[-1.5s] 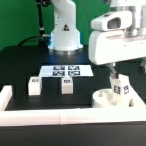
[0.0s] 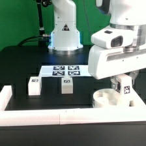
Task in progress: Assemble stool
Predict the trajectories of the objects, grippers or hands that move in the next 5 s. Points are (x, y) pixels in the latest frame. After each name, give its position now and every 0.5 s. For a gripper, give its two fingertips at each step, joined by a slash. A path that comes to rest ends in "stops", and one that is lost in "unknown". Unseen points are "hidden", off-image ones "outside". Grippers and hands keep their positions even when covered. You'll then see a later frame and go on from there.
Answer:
white round stool seat: (111, 101) (113, 101) (114, 101) (114, 101) (114, 102) (114, 100) (113, 97) (112, 94) (106, 98) stops
white stool leg: (123, 90) (125, 90) (126, 91) (127, 91) (128, 91) (131, 91) (131, 90) (131, 89) (120, 89) (118, 89) (118, 89)
gripper: (116, 89)/(130, 85) (117, 87)/(129, 86) (121, 88)/(134, 90) (123, 88)/(135, 91) (127, 87)/(134, 91) (133, 88)/(132, 93) (135, 88)/(131, 93) (139, 89)/(133, 93) (140, 88)/(131, 94) (141, 87)/(131, 94) (142, 73)/(138, 77)

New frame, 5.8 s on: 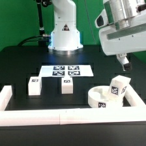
white round stool seat: (106, 98) (106, 98) (106, 98) (106, 98) (106, 98) (106, 98) (112, 98) (113, 100) (114, 101) stops
white stool leg: (118, 89) (118, 89) (118, 89) (118, 89) (118, 89) (118, 89) (119, 90) (114, 93) (110, 92) (106, 92) (103, 92)
gripper: (130, 70)/outside (123, 70)/outside (121, 71)/outside (113, 80)/(131, 74) (109, 85)/(127, 79) (111, 89)/(126, 84) (111, 87)/(124, 86) (107, 89)/(120, 91) (104, 90)/(115, 93) (102, 87)/(108, 92) (99, 77)/(112, 83)

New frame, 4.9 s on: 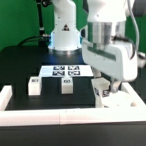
gripper: (100, 84)/(111, 91) (94, 67)/(107, 70) (92, 67)/(106, 71) (71, 67)/(93, 68) (67, 69)/(91, 69) (61, 76)/(85, 75) (58, 78)/(80, 76) (59, 77)/(81, 74) (52, 78)/(74, 77) (52, 79)/(73, 78) (53, 82)/(74, 82)

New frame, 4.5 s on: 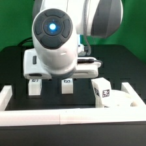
white stool leg: (67, 85) (67, 85) (67, 85) (65, 85) (64, 84) (75, 71) (79, 70) (91, 65) (110, 56) (120, 61) (125, 64)
gripper: (52, 79)/(73, 78) (53, 82)/(74, 82) (54, 83)/(74, 84) (57, 83)/(71, 84) (58, 83)/(69, 84) (63, 73)/(74, 74) (69, 70)/(80, 71) (79, 66)/(91, 67) (100, 51)/(113, 51) (110, 54)/(124, 53) (119, 55)/(133, 53)

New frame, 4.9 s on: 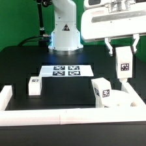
white stool leg: (124, 63) (129, 64) (133, 65) (128, 67) (124, 66) (124, 68) (128, 74) (129, 81) (130, 85) (130, 86) (129, 86)
gripper: (117, 55)/(130, 54) (122, 59)/(135, 58) (126, 57)/(139, 57) (119, 58)/(132, 58) (119, 58)/(132, 58) (116, 60)/(129, 60) (119, 68)/(132, 68) (122, 73)/(135, 73) (122, 77)/(135, 77) stops

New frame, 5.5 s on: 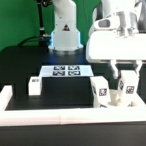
white round stool seat: (112, 101) (111, 102) (111, 102) (111, 102) (111, 102) (111, 102) (111, 102) (111, 102) (110, 102) (109, 102) (111, 101)
white stool leg: (101, 90) (99, 91) (99, 91) (99, 91) (99, 91) (99, 91) (99, 91) (99, 91) (98, 90) (96, 90) (96, 88)
white stool leg: (128, 87) (125, 86) (124, 86) (124, 86) (124, 86) (124, 86) (124, 86) (124, 86) (122, 86) (122, 86) (122, 89)
gripper: (120, 78)/(133, 78) (116, 79)/(137, 79) (114, 79)/(138, 80) (114, 79)/(138, 80) (113, 74)/(138, 73) (117, 74)/(143, 73) (111, 77)/(137, 76) (109, 83)/(134, 82) (115, 82)/(128, 83) (115, 82)/(126, 84) (115, 85)/(121, 88)

